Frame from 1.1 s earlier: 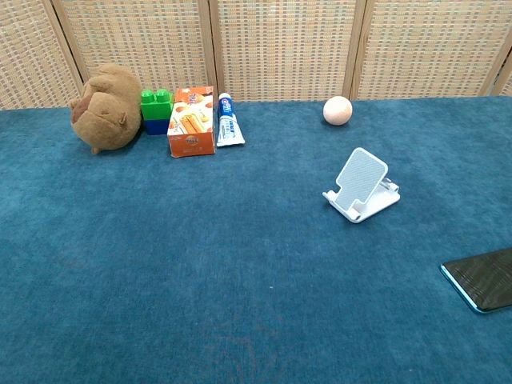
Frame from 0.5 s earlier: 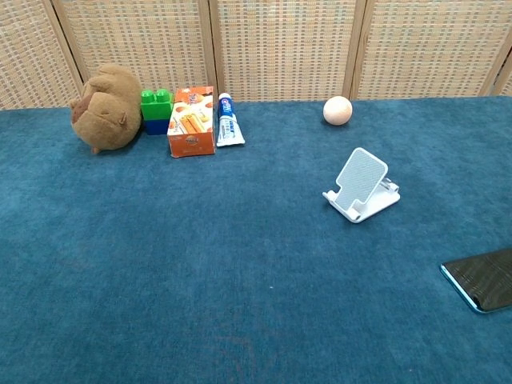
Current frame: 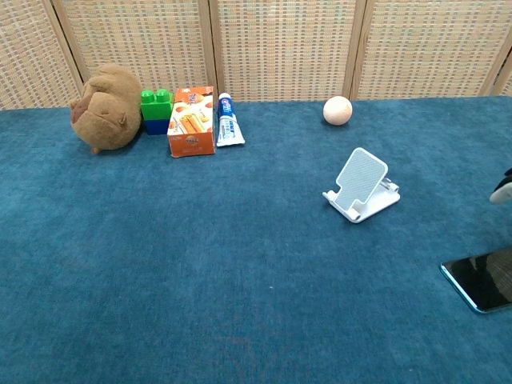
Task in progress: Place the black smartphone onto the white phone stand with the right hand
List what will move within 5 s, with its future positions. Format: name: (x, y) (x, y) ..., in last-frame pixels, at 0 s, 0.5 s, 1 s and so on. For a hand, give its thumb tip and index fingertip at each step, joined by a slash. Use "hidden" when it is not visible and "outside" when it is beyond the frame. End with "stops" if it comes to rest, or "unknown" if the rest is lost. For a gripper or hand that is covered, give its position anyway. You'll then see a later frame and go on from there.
black smartphone: (509, 276) (509, 276) (508, 276) (507, 273) (507, 264) (489, 187) (448, 106) (409, 96) (388, 113) (385, 127) (380, 134)
right robot hand: (510, 240)/(510, 186) (510, 276)/(510, 218) (510, 295)/(510, 235) (510, 295)/(510, 240) (510, 288)/(510, 231) (507, 208)/(502, 152) (477, 127)/(458, 65) (436, 117)/(410, 58) (414, 132)/(385, 73) (408, 144)/(378, 90) (399, 149)/(370, 100)

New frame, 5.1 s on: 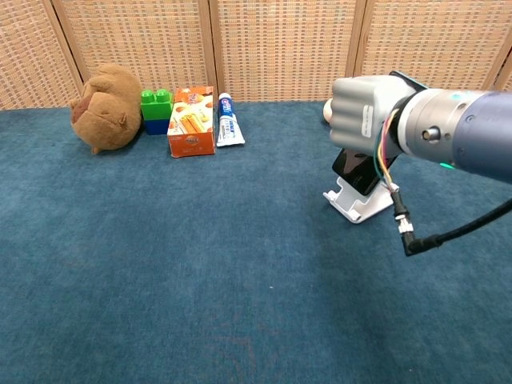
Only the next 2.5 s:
black smartphone: (379, 135) (368, 149) (364, 157) stops
right robot hand: (398, 150)/(369, 102) (387, 161)/(356, 118) (383, 168)/(351, 127) (385, 170)/(349, 128) (390, 170)/(346, 126) (406, 136)/(358, 94)

